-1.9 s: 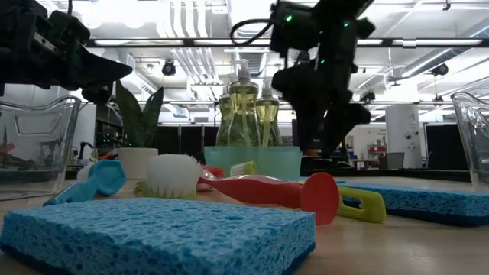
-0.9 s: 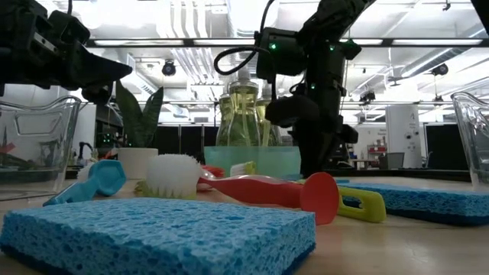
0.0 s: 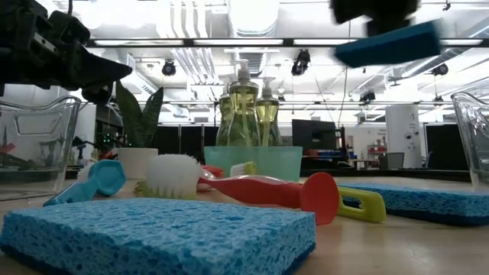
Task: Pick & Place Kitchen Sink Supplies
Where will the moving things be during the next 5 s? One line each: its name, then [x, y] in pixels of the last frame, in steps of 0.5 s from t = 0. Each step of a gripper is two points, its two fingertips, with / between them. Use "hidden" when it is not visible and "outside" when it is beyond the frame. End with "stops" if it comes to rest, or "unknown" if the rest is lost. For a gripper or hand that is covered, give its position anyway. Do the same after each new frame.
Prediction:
blue sponge: [387, 44] [481, 35] hidden hidden hidden hidden hidden hidden hidden hidden hidden
blue sponge: [416, 203] [416, 203] [416, 203] [416, 203] [416, 203] [416, 203] [416, 203] [416, 203] [415, 203] [413, 202] [391, 171]
robot's right gripper: [375, 59]/[375, 59] outside outside outside outside outside outside [331, 15]/[329, 22] [321, 115]/[308, 123] [363, 203]/[340, 200] [339, 199]/[338, 199]

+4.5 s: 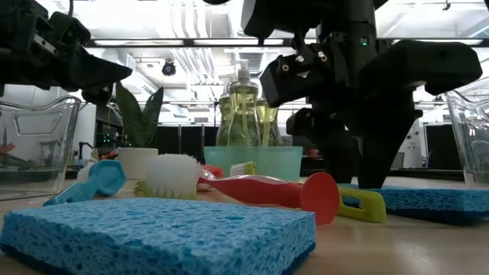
blue sponge: [413, 202] [391, 171] [377, 113] [381, 1] hidden hidden hidden hidden hidden hidden hidden
robot's right gripper: [363, 203]/[340, 200] [339, 199]/[338, 199] [311, 104]/[311, 104] [369, 4]/[369, 4] outside outside outside outside outside outside outside

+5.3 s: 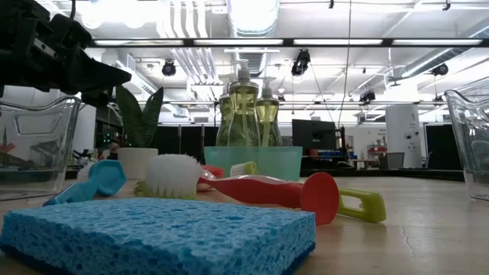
blue sponge: [158, 238] [158, 238] [158, 238] [158, 238] [158, 238] [158, 238] [158, 238] [158, 238] [162, 237] [168, 236] [174, 235]
robot's right gripper: outside outside outside outside outside [239, 24]/[250, 69] [178, 38]/[203, 93] [149, 41]/[183, 90] [171, 156]/[209, 177] [160, 215]/[201, 223] [183, 221]/[185, 222]

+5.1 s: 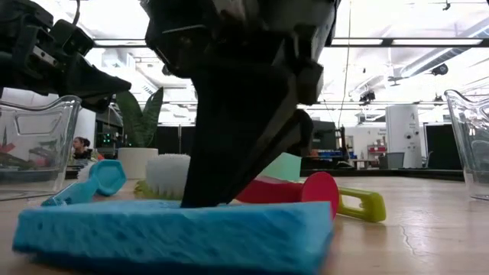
robot's right gripper: [188, 215]/[189, 215] [272, 87]/[272, 88] outside outside outside outside outside outside outside outside outside

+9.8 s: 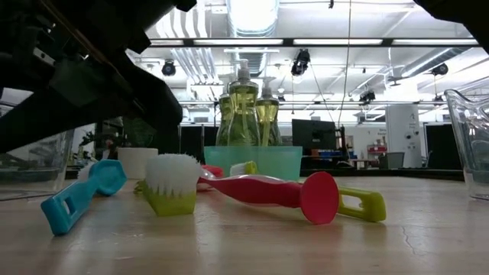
green brush with white bristles: [169, 186] [169, 186] [160, 183] [159, 183] [157, 183] stops
robot's right gripper: outside outside outside outside outside [159, 32]/[159, 32] outside outside outside outside outside

